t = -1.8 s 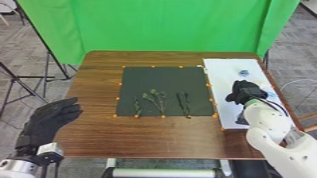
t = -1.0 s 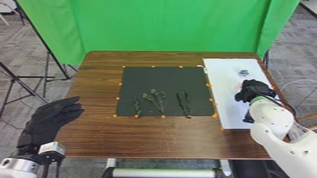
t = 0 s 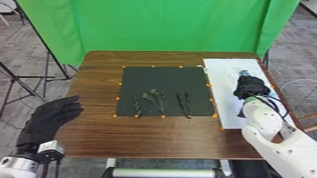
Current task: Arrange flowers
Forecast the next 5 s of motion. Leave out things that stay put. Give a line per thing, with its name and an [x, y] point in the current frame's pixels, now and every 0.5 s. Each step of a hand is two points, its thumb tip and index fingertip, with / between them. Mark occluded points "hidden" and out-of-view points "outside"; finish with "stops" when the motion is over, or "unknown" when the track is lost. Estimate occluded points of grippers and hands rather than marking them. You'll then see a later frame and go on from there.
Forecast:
round light blue flower: hidden [198, 74] [140, 80] hidden hidden hidden [127, 106] stops
left hand: [69, 116]/[83, 109] [65, 122]/[79, 115] [65, 121]/[79, 115] [68, 118]/[82, 111] [71, 113]/[86, 106] [73, 110]/[88, 103] [74, 109]/[89, 102] [71, 111]/[86, 104] [69, 117]/[83, 110] [68, 126]/[82, 119] [70, 125]/[85, 119]
right hand: [235, 94]/[238, 89] [198, 77]/[199, 70] [138, 84]/[139, 77] [128, 92]/[128, 85] [130, 99]/[130, 92] [131, 101]/[130, 94] [131, 101]/[129, 91] [127, 100]/[126, 87] [148, 92]/[151, 78] [211, 76]/[218, 65] [244, 94]/[252, 85]

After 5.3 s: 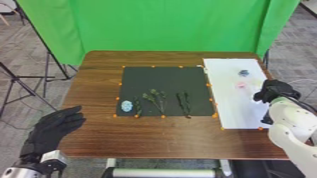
white flower with dark centre: [256, 98] [256, 98] hidden hidden hidden [235, 80] [202, 75] [153, 71] [133, 83] [138, 87] [135, 93]
left hand: [71, 125]/[86, 119] [71, 125]/[86, 118] [71, 124]/[86, 118] [71, 124]/[86, 118] [71, 123]/[85, 116] [67, 122]/[82, 116] [66, 122]/[80, 115] [69, 118]/[83, 111] [74, 110]/[89, 103] [75, 108]/[91, 100] [77, 106]/[92, 98]
right hand: [254, 97]/[263, 89] [251, 101]/[259, 93] [251, 101]/[257, 94] [250, 101]/[256, 95] [253, 100]/[256, 95] [240, 89]/[243, 83] [203, 80]/[204, 72] [154, 77]/[153, 68] [133, 86]/[131, 79] [137, 91]/[136, 83] [137, 96]/[136, 88]

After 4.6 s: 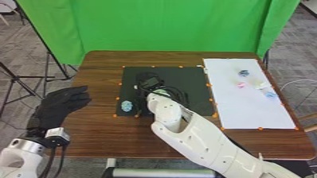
white flower with dark centre: [139, 88] [135, 94] [135, 98] [137, 101] [137, 101] hidden [135, 99] [135, 99] [133, 98] stops
left hand: [76, 107]/[91, 99] [77, 106]/[93, 98] [78, 107]/[93, 99] [77, 108]/[92, 100] [74, 111]/[89, 104] [72, 118]/[87, 112] stops
right hand: [138, 92]/[137, 84] [136, 97]/[136, 89] [136, 99]/[135, 92] [136, 101]/[133, 93] [135, 100]/[131, 90] [124, 101]/[127, 88] [130, 108]/[136, 94] [130, 109]/[138, 94] stops

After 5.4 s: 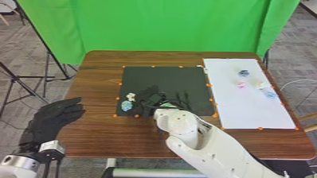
left hand: [71, 117]/[86, 111] [69, 121]/[84, 114] [67, 124]/[81, 117] [67, 125]/[82, 118] [70, 124]/[85, 117] [71, 123]/[86, 116] [72, 122]/[87, 115] [73, 121]/[88, 114] stops
right hand: [132, 110]/[138, 95] [130, 109]/[139, 94] [161, 90]/[170, 73] [216, 73]/[223, 56] [251, 79]/[261, 66] [260, 88]/[269, 78] [263, 94]/[272, 85] [264, 97]/[272, 88] [264, 98]/[270, 89] [261, 96]/[266, 89] [260, 97]/[264, 89]

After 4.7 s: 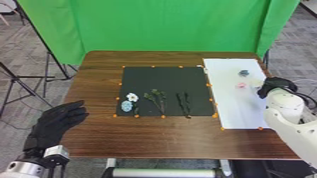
left hand: [74, 121]/[89, 114] [74, 120]/[90, 113] [74, 120]/[90, 113] [73, 120]/[89, 114] [71, 121]/[86, 114] [70, 121]/[84, 114] [69, 120]/[83, 113] [70, 116]/[85, 109] [73, 111]/[88, 103] [75, 107]/[90, 99] [75, 107]/[90, 99]
right hand: [260, 95]/[263, 88] [261, 97]/[265, 90] [264, 96]/[266, 90] [264, 95]/[267, 88] [254, 84]/[257, 77] [232, 70]/[233, 63] [193, 69]/[193, 62] [153, 77]/[151, 70] [142, 84]/[139, 77] [145, 89]/[142, 83] [145, 90]/[142, 84]

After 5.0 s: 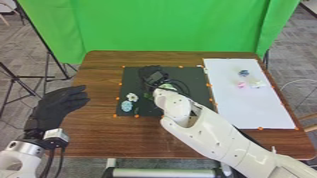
left hand: [75, 107]/[90, 99] [75, 108]/[90, 100] [74, 109]/[90, 101] [74, 109]/[90, 101] [72, 115]/[87, 108] [71, 118]/[86, 111] [73, 119]/[88, 113] [75, 119]/[90, 112] [76, 118]/[91, 111] stops
right hand: [145, 90]/[142, 84] [145, 91]/[142, 84] [145, 92]/[142, 84] [145, 93]/[142, 85] [142, 86]/[136, 73] [168, 78]/[163, 64] [208, 69]/[207, 55] [229, 74]/[230, 62] [236, 81]/[238, 71] [240, 86]/[242, 77] [242, 88]/[243, 80]

